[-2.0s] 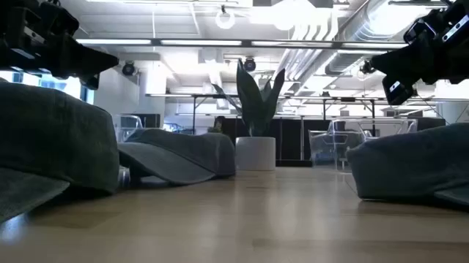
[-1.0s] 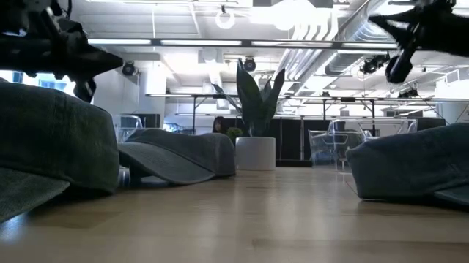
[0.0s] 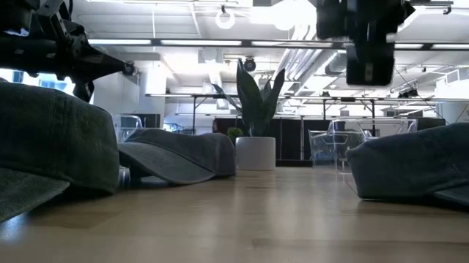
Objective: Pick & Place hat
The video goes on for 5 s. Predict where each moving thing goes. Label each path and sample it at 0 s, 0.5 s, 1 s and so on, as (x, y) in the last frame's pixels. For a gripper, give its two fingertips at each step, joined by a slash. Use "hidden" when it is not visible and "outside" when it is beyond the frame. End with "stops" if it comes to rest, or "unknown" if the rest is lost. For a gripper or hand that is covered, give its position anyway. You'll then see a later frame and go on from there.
blue-grey baseball cap: (424, 165) (424, 165) (426, 150) (429, 77) (297, 48) (282, 13) (286, 7) (287, 4) hidden hidden hidden
robot's left gripper: (127, 66)/(127, 66) (125, 64)/(125, 64) (128, 50)/(128, 50) (167, 21)/(167, 21) outside outside outside outside outside outside outside
robot's right gripper: (359, 29)/(359, 59) (412, 133)/(420, 144) outside (434, 78)/(434, 82) outside outside outside outside outside outside outside

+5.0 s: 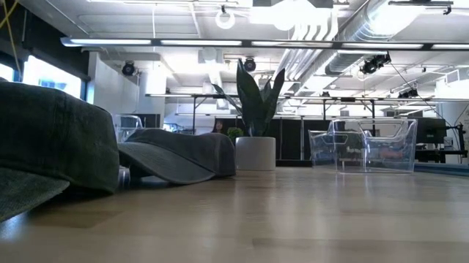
blue-grey baseball cap: hidden hidden hidden hidden hidden hidden hidden (344, 50) (340, 79) (341, 113) (343, 124)
robot's right gripper: outside outside outside outside outside outside outside outside (328, 50)/(328, 50) (330, 90)/(330, 91) (338, 98)/(336, 100)

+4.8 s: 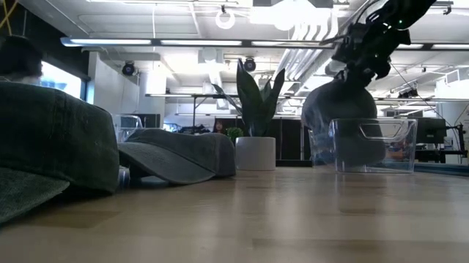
blue-grey baseball cap: (343, 123) (343, 125) (345, 127) (348, 129) (351, 124) (349, 122) (345, 128) (344, 131) (347, 131) (352, 131) (357, 131)
robot's right gripper: (333, 100)/(332, 101) (342, 97)/(340, 99) (335, 100)/(334, 100) (334, 112)/(333, 112) (339, 96)/(338, 97) (340, 76)/(339, 76) (330, 103)/(326, 101) (332, 95)/(326, 93) (335, 108)/(333, 108) (363, 99)/(361, 101) (353, 95)/(349, 98)

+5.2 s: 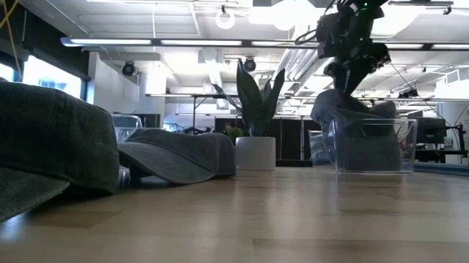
blue-grey baseball cap: (358, 131) (359, 128) (366, 114) (371, 110) (364, 114) (359, 116) (378, 107) (378, 100) (374, 101) (376, 106) (377, 110)
clear plastic bin: (363, 146) (363, 146) (364, 146) (365, 146) (365, 146) (366, 146) (371, 146) stops
robot's right gripper: (346, 96)/(337, 99) (361, 99)/(354, 105) (389, 59)/(387, 62) (404, 65)/(396, 71) (378, 88)/(377, 88) (370, 87)/(370, 87) (414, 80)/(413, 81) (418, 40)/(402, 61) (386, 25)/(377, 44) (340, 59)/(341, 63) (410, 64)/(410, 66)

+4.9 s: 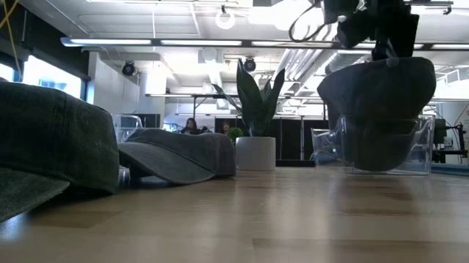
blue-grey baseball cap: (377, 110) (377, 110) (377, 110) (385, 110) stops
dark green baseball cap: (45, 148) (45, 148) (45, 148) (45, 148) (45, 148) (45, 148) (45, 148) (45, 148) (43, 151) (43, 87) (81, 21)
robot's left gripper: outside outside outside outside outside outside outside outside (16, 105)/outside outside outside
robot's right gripper: (409, 66)/(409, 67) (377, 74)/(377, 74) (358, 111)/(358, 111) (435, 102)/(435, 102) (408, 93)/(408, 93) (300, 33)/(300, 33) outside outside outside outside outside

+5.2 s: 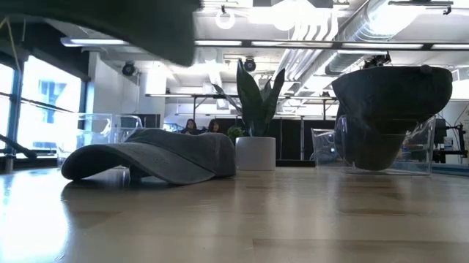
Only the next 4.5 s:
dark green baseball cap: (106, 7) (117, 11) hidden hidden hidden hidden hidden hidden hidden hidden

